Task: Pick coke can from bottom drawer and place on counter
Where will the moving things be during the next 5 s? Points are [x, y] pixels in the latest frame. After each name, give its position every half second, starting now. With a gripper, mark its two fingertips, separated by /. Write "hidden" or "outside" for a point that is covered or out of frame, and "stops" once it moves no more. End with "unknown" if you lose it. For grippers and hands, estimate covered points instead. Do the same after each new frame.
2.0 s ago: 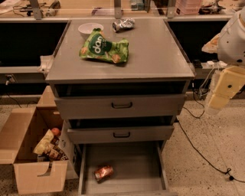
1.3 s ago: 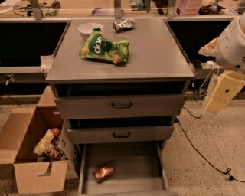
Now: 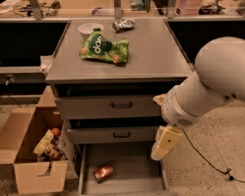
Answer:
robot gripper: [154, 99]/[155, 158] [151, 113]/[152, 167] [147, 126]/[150, 177] [145, 137]/[147, 184] [142, 143]/[145, 187] [139, 148]/[142, 189] [134, 152]/[138, 189] [124, 154]/[128, 188] [105, 152]/[106, 184] [100, 151]/[98, 183] [102, 152]/[101, 184]

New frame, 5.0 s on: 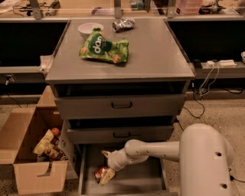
red coke can: [104, 173] [104, 173] [104, 173] [104, 173] [104, 173] [104, 173] [103, 173] [103, 172] [104, 174] [105, 176] [108, 169]
robot gripper: [102, 152]/[101, 184] [105, 154]/[107, 185] [107, 155]/[108, 186] [108, 156]/[109, 186] [108, 157]/[109, 186] [107, 162]/[107, 181] [107, 165]/[107, 179] [107, 163]/[107, 178] [108, 165]/[109, 181] [108, 165]/[109, 182] [112, 159]/[113, 177]

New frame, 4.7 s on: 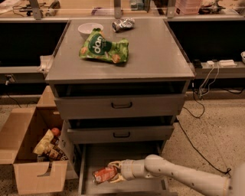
red coke can: [105, 175] [110, 166] [113, 156] [115, 146] [121, 132] [129, 116] [137, 100] [142, 91] [152, 67] [154, 63] [152, 57]
robot gripper: [108, 165]/[109, 182] [114, 156]/[115, 174] [117, 146]/[117, 165] [120, 135]/[119, 155] [127, 122]/[125, 141] [136, 107]/[132, 127] [145, 91]/[140, 112] [150, 83]/[144, 104] [162, 62]/[152, 79] [164, 58]/[154, 75] [162, 53]/[152, 68]

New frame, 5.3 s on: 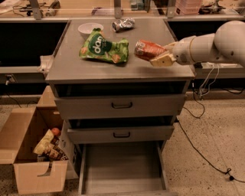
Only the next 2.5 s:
red coke can: [151, 51] [148, 49] [146, 48] [147, 47] [149, 49] [150, 51]
robot gripper: [161, 48]/[150, 62] [157, 46]/[147, 58] [155, 45]/[146, 56] [155, 44]/[147, 55] [156, 45]/[146, 57] [156, 46]/[145, 60]

